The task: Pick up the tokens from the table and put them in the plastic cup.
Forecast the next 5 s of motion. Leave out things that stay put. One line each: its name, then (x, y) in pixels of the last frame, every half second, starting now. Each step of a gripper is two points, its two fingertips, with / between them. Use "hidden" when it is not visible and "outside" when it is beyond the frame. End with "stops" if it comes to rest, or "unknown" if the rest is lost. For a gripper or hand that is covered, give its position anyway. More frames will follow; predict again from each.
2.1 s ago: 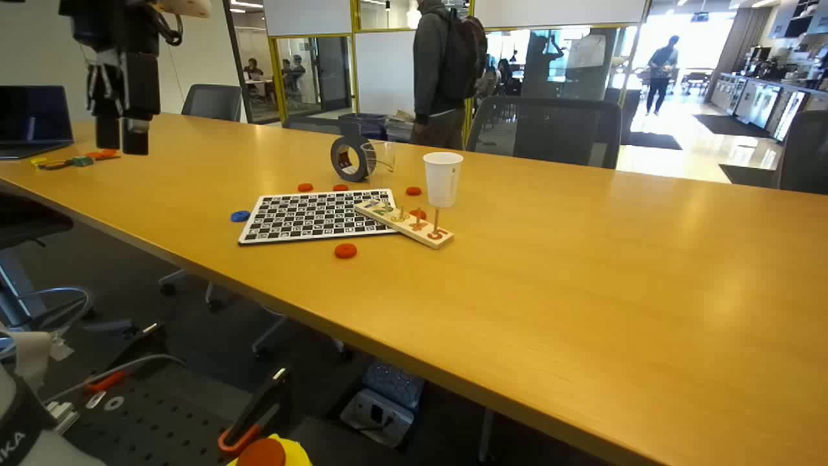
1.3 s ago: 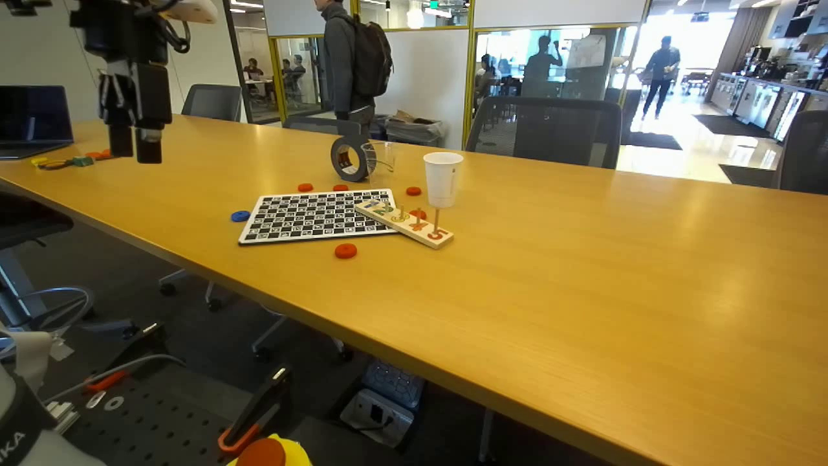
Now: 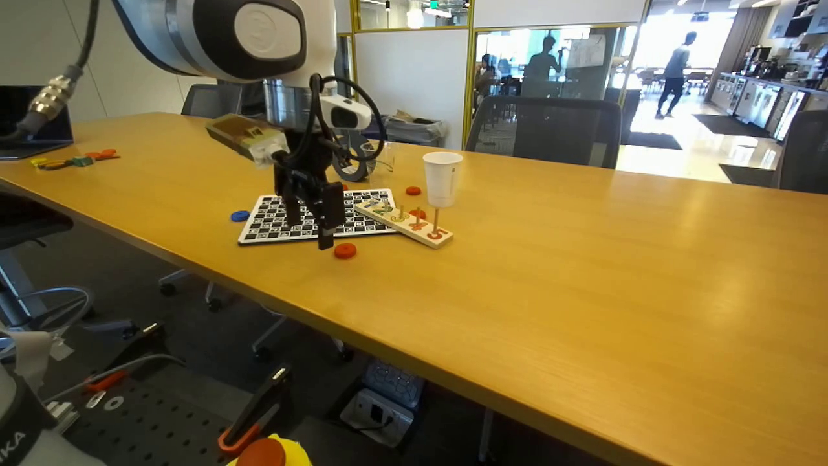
red token: (345, 251) (345, 251) (345, 251) (345, 251) (345, 251) (345, 251) (342, 254) (347, 230) (358, 188) (372, 145) (380, 140)
gripper: (326, 247)/(296, 227) (341, 258)/(312, 238) (355, 260)/(327, 241) (362, 263)/(335, 243) (362, 263)/(336, 243) (362, 261)/(336, 242) (352, 260)/(339, 250) (350, 251)/(338, 243) (364, 188)/(352, 182) (378, 149)/(366, 144) (387, 145)/(375, 141)

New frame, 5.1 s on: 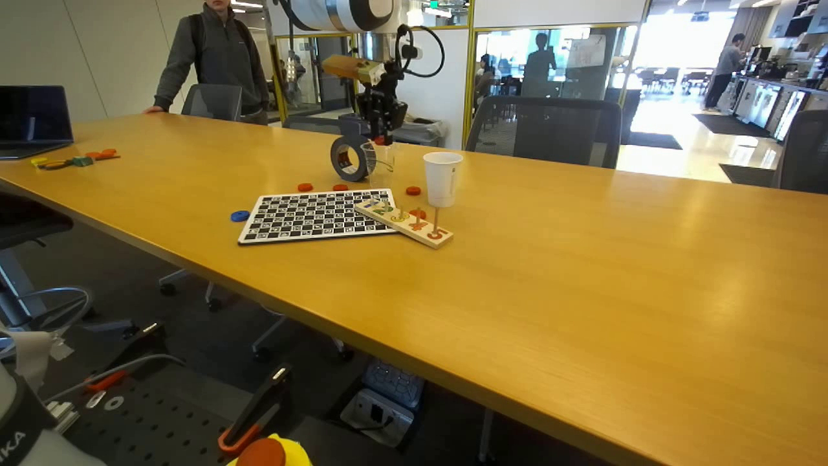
red token: (382, 140) (380, 157) (378, 175) (379, 182) stops
gripper: (388, 145)/(377, 141) (391, 144)/(379, 141) (395, 144)/(374, 139) (404, 135)/(377, 127) (399, 130)/(382, 118) (395, 136)/(392, 123) (402, 142)/(411, 129) (409, 159)/(424, 148) (404, 176)/(420, 166) (403, 183)/(419, 174) (404, 190)/(420, 180)

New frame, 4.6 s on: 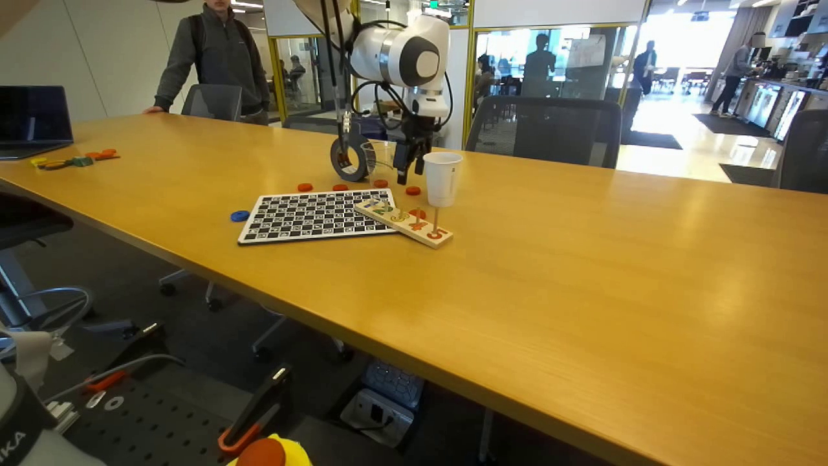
red token: (413, 190) (413, 190) (413, 190) (414, 190) (415, 188) (424, 146) (395, 124) (373, 139) (374, 141) (377, 141) (382, 162)
gripper: (403, 185)/(418, 175) (406, 191)/(421, 181) (409, 194)/(423, 183) (412, 195)/(420, 188) (414, 192)/(420, 187) (424, 153)/(429, 148) (397, 130)/(398, 124) (373, 145)/(370, 138) (373, 147)/(370, 141) (376, 147)/(373, 140) (383, 149)/(380, 142)

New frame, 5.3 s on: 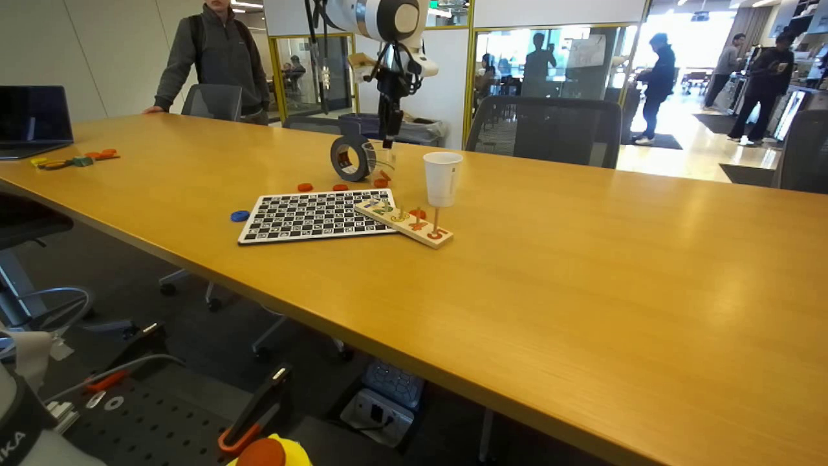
gripper: (388, 149)/(383, 139) (382, 126)/(369, 115) (351, 136)/(327, 128) (357, 167)/(324, 165) (356, 175)/(323, 173) (352, 185)/(322, 179) (353, 189)/(325, 182) (355, 190)/(329, 182) (357, 190)/(330, 183) (357, 193)/(335, 187) (353, 194)/(341, 191)

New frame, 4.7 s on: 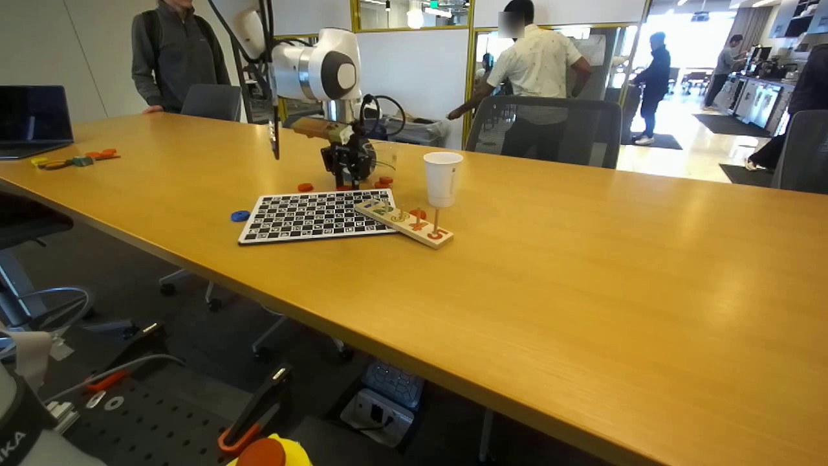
red token: (344, 188) (342, 166) (340, 145) (346, 132) (367, 137) (380, 140) (383, 171) stops
gripper: (356, 193)/(341, 189) (346, 192)/(334, 190) (339, 156)/(326, 154) (357, 130)/(344, 128) (379, 142)/(366, 140) (389, 143)/(377, 141) (393, 145)/(371, 141) (377, 131)/(348, 127) (333, 154)/(301, 150) (327, 181)/(295, 176) (320, 188)/(290, 184)

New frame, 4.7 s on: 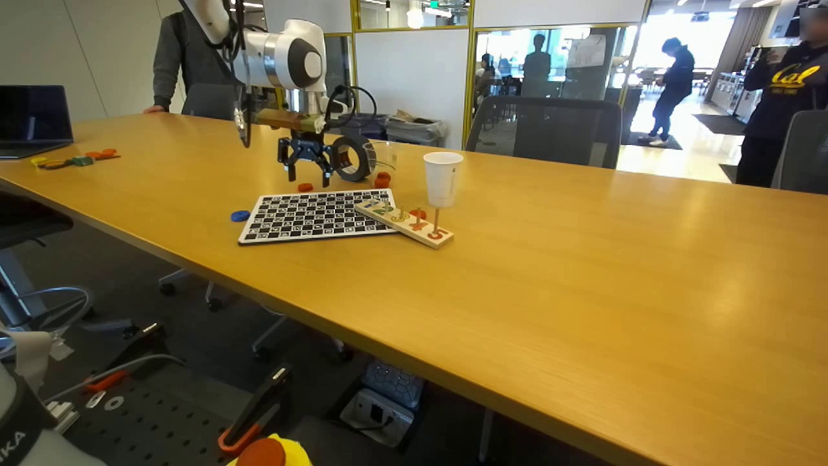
red token: (305, 188) (305, 188) (305, 188) (305, 188) (305, 188) (312, 178) (330, 155) (351, 133) (366, 146) (378, 169) (381, 173)
gripper: (325, 186)/(294, 182) (318, 188)/(288, 183) (319, 186)/(290, 183) (318, 190)/(289, 187) (315, 190)/(297, 188) (317, 188)/(304, 187) (336, 146)/(324, 145) (360, 129)/(348, 128) (384, 138)/(372, 137) (391, 145)/(375, 143) (392, 137)/(366, 134)

